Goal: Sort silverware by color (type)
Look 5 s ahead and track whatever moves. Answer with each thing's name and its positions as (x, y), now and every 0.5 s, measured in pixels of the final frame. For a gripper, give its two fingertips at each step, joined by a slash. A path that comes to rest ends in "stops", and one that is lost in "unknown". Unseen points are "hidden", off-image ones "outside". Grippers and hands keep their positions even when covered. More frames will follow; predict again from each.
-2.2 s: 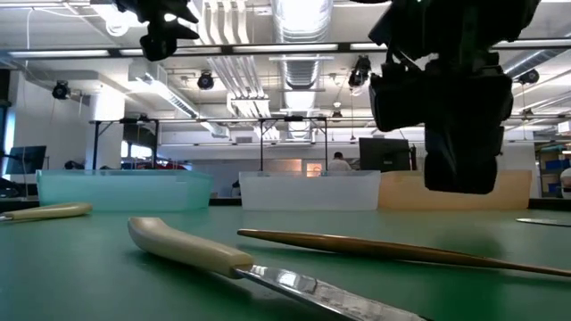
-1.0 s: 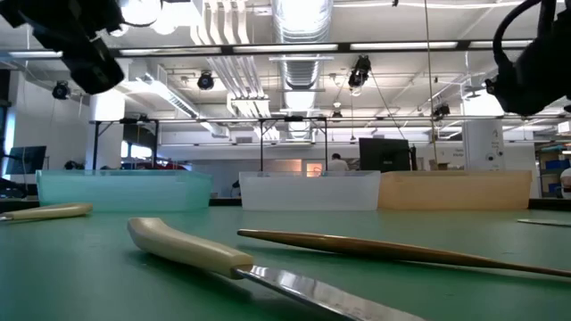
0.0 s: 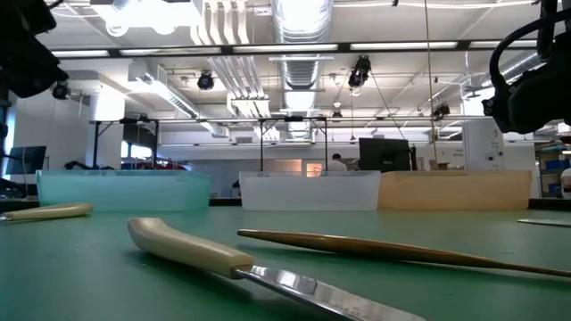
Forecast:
green-handled knife: (546, 223) (546, 223) (546, 223) (546, 223) (546, 223) (546, 223) (548, 223) (551, 224) (553, 224) (557, 221) (561, 215)
copper utensil: (401, 251) (401, 251) (401, 251) (401, 251) (401, 251) (401, 251) (401, 251) (401, 251) (403, 253) (411, 261) (423, 272)
robot's left gripper: (63, 78)/(56, 66) (112, 101)/(114, 89) (156, 96)/(156, 84) (157, 89)/(157, 77) stops
robot's right gripper: outside outside outside (521, 206)/(523, 207) outside outside outside outside outside outside outside

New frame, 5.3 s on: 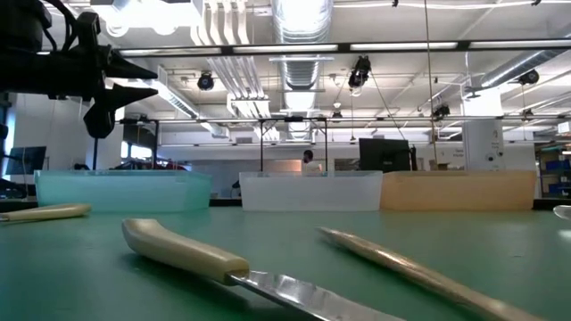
green-handled knife: (564, 212) (550, 215) (532, 208) (516, 210) (510, 218) (510, 218) (510, 218) (493, 218) (479, 217) (479, 217) (475, 219)
copper utensil: (430, 279) (402, 281) stops
robot's right gripper: outside outside outside (491, 118)/(491, 118) (450, 118)/(451, 118) (520, 145)/(542, 145) (559, 200)/outside outside (547, 225)/(549, 226) (505, 153)/(505, 153) (525, 171)/(527, 172)

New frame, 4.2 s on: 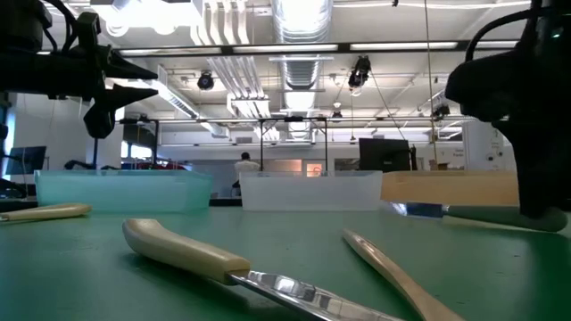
green-handled knife: (482, 216) (477, 218) (475, 219) (475, 219) (473, 219) (470, 218) (455, 205) (409, 155) (348, 117) (322, 160) (319, 179)
robot's right gripper: (534, 202)/(536, 202) (503, 139)/(503, 139) (541, 180)/(555, 183) (517, 194)/(560, 203) (525, 227)/(560, 232) (553, 235)/(555, 236) (520, 207)/(522, 208) (471, 136)/(472, 137) (391, 116)/(391, 116) (358, 157)/(359, 157) (341, 155)/(343, 155)

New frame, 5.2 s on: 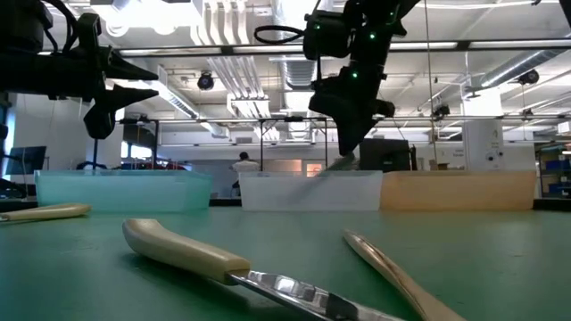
slim gold utensil: hidden hidden hidden hidden hidden hidden hidden hidden (525, 75) (462, 99) (378, 102)
robot's right gripper: (345, 154)/(348, 154) (402, 130)/(428, 131) outside outside outside outside outside outside outside (465, 104)/(466, 104) (372, 97)/(373, 97)

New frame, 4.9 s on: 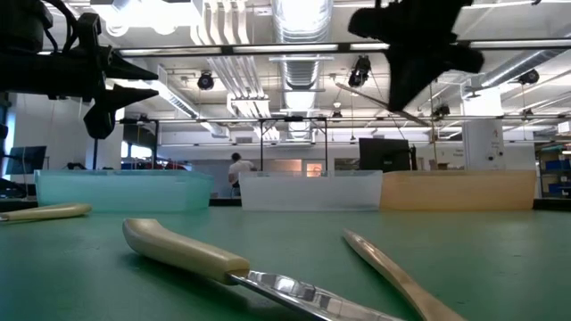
slim gold utensil: (384, 105) (353, 87) (331, 74) (308, 60) (295, 53) (245, 34) (232, 24) (234, 23) (237, 22) (225, 29) (209, 36)
robot's left gripper: (158, 92)/(158, 80) (158, 92)/(158, 80) (158, 92)/(158, 80) (158, 92)/(158, 80) (158, 93)/(158, 81) (156, 18)/(149, 3) (188, 38)/(183, 23) outside (230, 17)/outside (256, 4)/outside (248, 4)/(248, 4)
robot's right gripper: (391, 107)/(392, 107) (355, 89)/(356, 90) (337, 90)/(337, 90) (311, 72)/(312, 73) (302, 62)/(302, 63) (247, 43)/(247, 44) (233, 29)/(234, 30) (234, 30)/(234, 31) (239, 26)/(239, 27) (234, 24)/(235, 26) (242, 20)/(242, 20)

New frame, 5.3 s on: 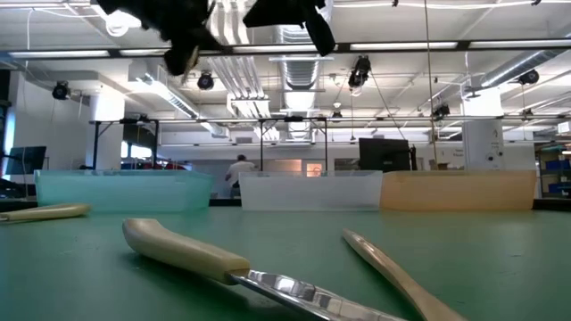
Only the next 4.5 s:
slim gold utensil: (199, 41) (139, 118) hidden hidden hidden hidden hidden hidden hidden hidden
robot's left gripper: (221, 49)/(221, 49) (155, 133)/(155, 133) (165, 119)/(166, 111) (149, 94)/(149, 83) (171, 5)/outside (143, 6)/outside outside outside outside outside
robot's right gripper: (246, 24)/(247, 26) (300, 86)/(301, 86) (354, 103)/(355, 103) (413, 133)/(414, 134) outside (431, 82)/(432, 85) (338, 147)/(342, 150) (344, 173)/(348, 173) (201, 122)/(206, 125) (272, 131)/(276, 132)

